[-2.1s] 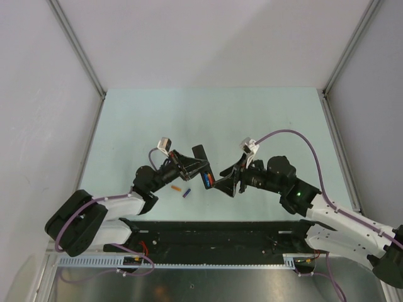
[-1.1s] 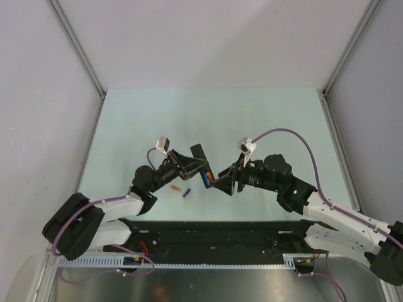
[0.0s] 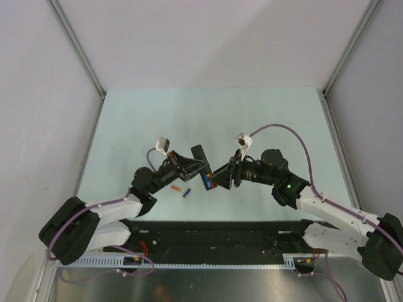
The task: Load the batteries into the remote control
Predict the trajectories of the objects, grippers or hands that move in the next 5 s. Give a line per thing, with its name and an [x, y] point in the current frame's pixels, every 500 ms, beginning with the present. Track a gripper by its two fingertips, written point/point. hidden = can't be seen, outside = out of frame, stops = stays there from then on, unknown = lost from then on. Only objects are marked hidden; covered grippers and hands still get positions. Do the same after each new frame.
black remote control: [203, 167] [204, 169] [199, 172] [197, 177] [196, 181] [196, 181] [196, 181] [197, 179] [203, 167] [213, 163] [218, 166]
black battery cover: [259, 165] [259, 165] [259, 165] [259, 165] [259, 165] [259, 165] [259, 165] [258, 164] [252, 166] [240, 179] [232, 183]
red-orange battery: [210, 181] [210, 182] [205, 184] [203, 189] [202, 193] [201, 194] [202, 194] [203, 192] [209, 180] [219, 173] [224, 177]
robot's left gripper: [208, 163]/[208, 162] [208, 164]/[208, 163] [203, 166]/[203, 165] [201, 171]/[201, 171] [200, 176]/[200, 176] [200, 176]/[200, 176] [199, 176]/[199, 175] [200, 176]/[200, 175] [206, 161]/[206, 160] [217, 160]/[218, 159] [221, 163]/[222, 162]
robot's right gripper: [209, 178]/[214, 172] [209, 177]/[216, 170] [238, 151]/[252, 152] [254, 167]/[269, 167] [253, 168]/[267, 168] [254, 168]/[265, 168] [254, 168]/[263, 167] [254, 168]/[262, 168] [249, 167]/[257, 167] [239, 183]/[247, 180] [230, 188]/[238, 185]

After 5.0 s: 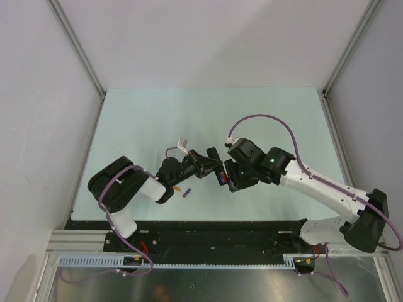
black battery cover: [232, 183] [225, 182] [223, 182] [223, 182] [223, 182] [222, 182] [222, 182] stops
robot's right gripper: [231, 188]/[239, 185] [223, 187]/[230, 184] [223, 187]/[231, 184] [222, 188]/[230, 185] [222, 188]/[230, 185] [222, 187]/[230, 184] [222, 187]/[230, 184] [221, 186]/[229, 183] [221, 185]/[229, 183] [220, 185]/[231, 181] [220, 184]/[232, 180]

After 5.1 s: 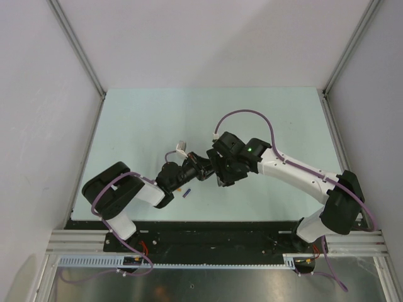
black battery cover: [224, 179] [225, 180] [225, 181] [224, 180] [223, 179] [223, 180] [223, 180] [222, 180] [222, 180] [222, 184] [222, 187]
robot's right gripper: [220, 184]/[232, 180] [217, 181]/[230, 177] [217, 180]/[231, 176] [219, 168]/[237, 164] [225, 173]/[237, 175] [220, 175]/[228, 176] [219, 178]/[224, 179] [219, 178]/[221, 179] [219, 178]/[220, 179] [218, 182]/[219, 183] [218, 184]/[219, 184]

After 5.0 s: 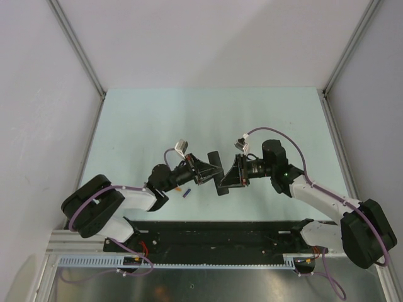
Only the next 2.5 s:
black remote control: [219, 173] [219, 180] [211, 155] [193, 149] [192, 161] [194, 164]
black battery cover: [222, 187] [221, 194] [215, 169] hidden hidden [193, 171]
robot's left gripper: [224, 170]/[223, 169] [225, 180]/[225, 179] [216, 149]/[217, 149] [187, 144]/[189, 144] [191, 156]/[195, 157] [186, 147]/[205, 151]
robot's right gripper: [218, 184]/[219, 184] [220, 179]/[222, 181] [240, 170]/[248, 170] [251, 176]/[264, 177] stops

